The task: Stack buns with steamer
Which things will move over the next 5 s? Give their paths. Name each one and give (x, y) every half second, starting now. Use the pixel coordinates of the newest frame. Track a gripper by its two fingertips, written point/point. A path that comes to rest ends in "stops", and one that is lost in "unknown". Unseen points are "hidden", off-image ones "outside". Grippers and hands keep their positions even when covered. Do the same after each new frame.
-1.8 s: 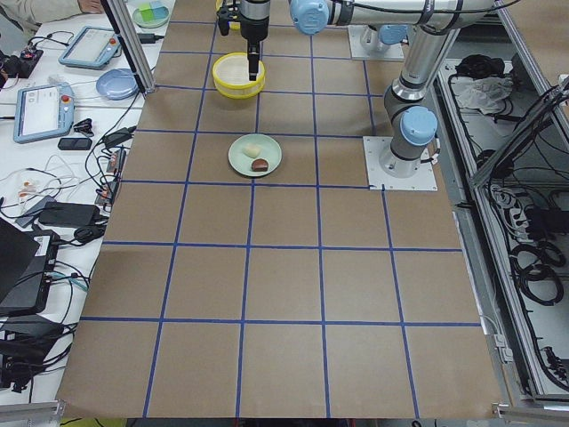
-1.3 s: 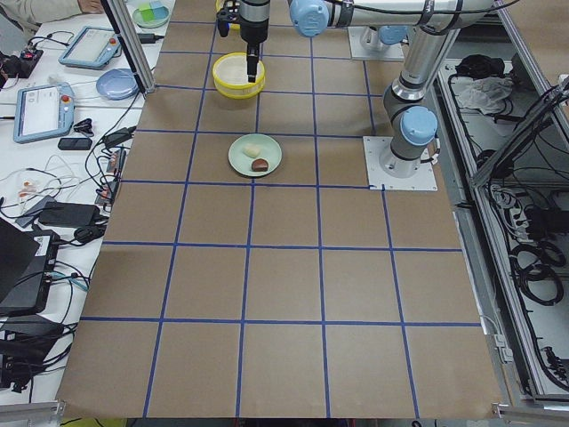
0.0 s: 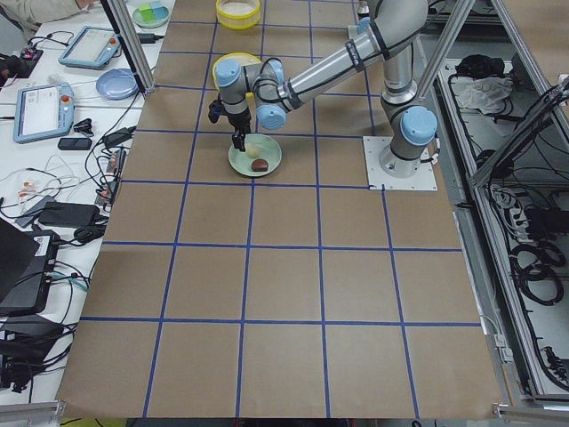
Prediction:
yellow steamer tier: (238, 12) (238, 12) (238, 12) (238, 12) (238, 11) (239, 10) (240, 9) (239, 9) (234, 13) (229, 18) (231, 30)
robot's left gripper: (243, 151)/(248, 134) (245, 156)/(248, 148) (230, 130)/(230, 127) (219, 92)/(218, 90) (227, 78)/(226, 75) (235, 79)/(233, 77) (238, 82)/(231, 68) (224, 86)/(218, 66) (221, 121)/(219, 102) (237, 154)/(236, 135) (249, 161)/(248, 143)
robot's right gripper: outside outside (240, 1)/outside (242, 2)/outside (243, 2)/outside (243, 1)/outside outside outside outside outside (236, 28)/(236, 27)

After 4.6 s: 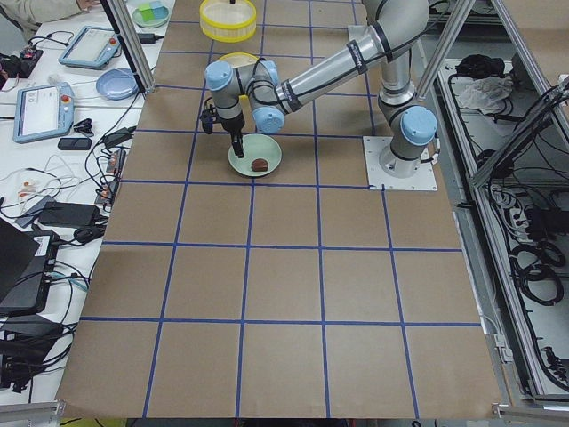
brown bun: (260, 165) (260, 165) (260, 165) (260, 165) (260, 165) (259, 164) (259, 163) (252, 158) (244, 151) (237, 139) (231, 122)
yellow steamer tier: (228, 19) (232, 35) (236, 50) (238, 59) stops
robot's left gripper: (243, 157)/(241, 139) (251, 163)/(249, 144) (254, 167)/(252, 149) (254, 170)/(254, 152) (256, 173)/(256, 155) (257, 172)/(257, 156) (257, 168)/(257, 162) (250, 164)/(250, 161) (242, 158)/(241, 155) (232, 144)/(231, 142) (228, 126)/(227, 124)
robot's right gripper: (234, 6)/(234, 5) (235, 32)/(236, 31) (243, 41)/(243, 39) (246, 43)/(246, 42) (244, 44)/(245, 43) (245, 46)/(246, 45) (245, 47)/(246, 46) (243, 46)/(244, 45) (244, 47)/(245, 46) (244, 47)/(245, 45) (241, 42)/(245, 32)

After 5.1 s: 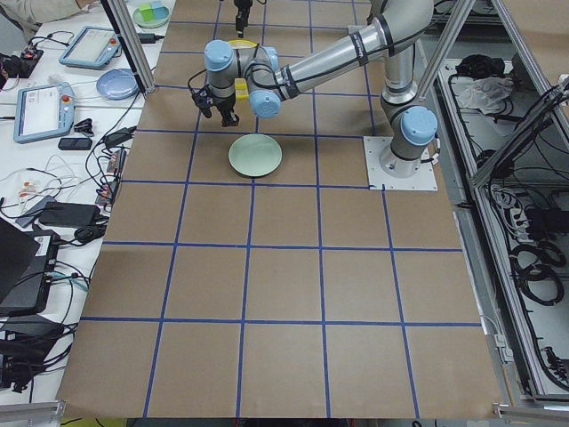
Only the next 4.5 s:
brown bun: (230, 120) (230, 98) (230, 75) (230, 64) (229, 65) (228, 66) hidden hidden hidden (228, 66)
robot's left gripper: (228, 125)/(227, 123) (226, 112)/(225, 110) (223, 84)/(220, 82) (224, 58)/(222, 56) (230, 54)/(227, 52) (237, 62)/(227, 53) (233, 61)/(218, 42) (225, 87)/(217, 65) (238, 103)/(236, 83) (250, 91)/(248, 71)
robot's right gripper: (242, 39)/(246, 29) (264, 4)/outside outside outside stops

